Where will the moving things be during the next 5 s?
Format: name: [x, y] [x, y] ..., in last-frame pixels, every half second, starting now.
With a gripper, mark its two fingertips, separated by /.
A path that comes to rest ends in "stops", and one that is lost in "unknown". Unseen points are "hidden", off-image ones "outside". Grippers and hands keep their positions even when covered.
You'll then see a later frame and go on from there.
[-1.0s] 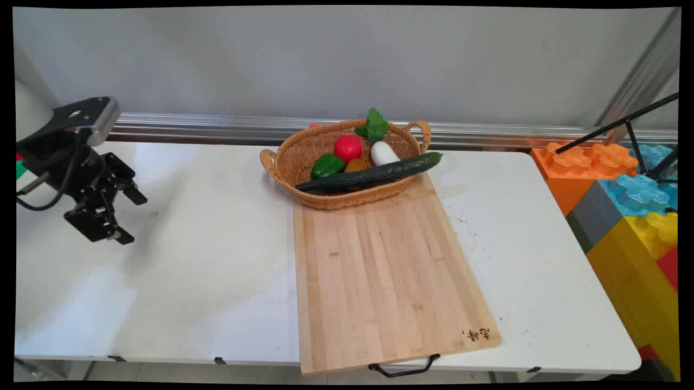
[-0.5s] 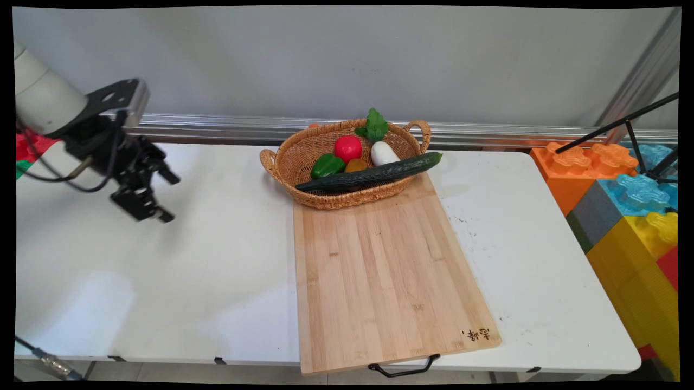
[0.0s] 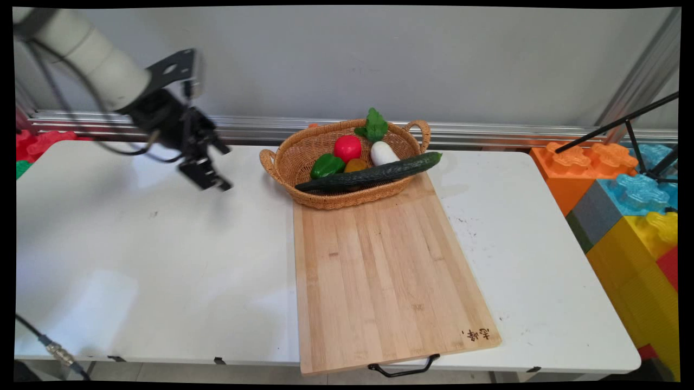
long dark green cucumber: [372, 175] [372, 175] [372, 175] [372, 175] [372, 175] [372, 175] [373, 167] [376, 148] [384, 133] [401, 139] [406, 168]
black robot gripper: [229, 187]/[228, 151] [297, 168]/[293, 134] [327, 165]/[322, 133] [338, 174]/[335, 143] [332, 186]/[336, 155] [331, 189]/[336, 166] [334, 181]/[338, 167] [338, 165]/[341, 152] [345, 153]/[348, 141] [361, 162]/[364, 149] [369, 191]/[370, 177]

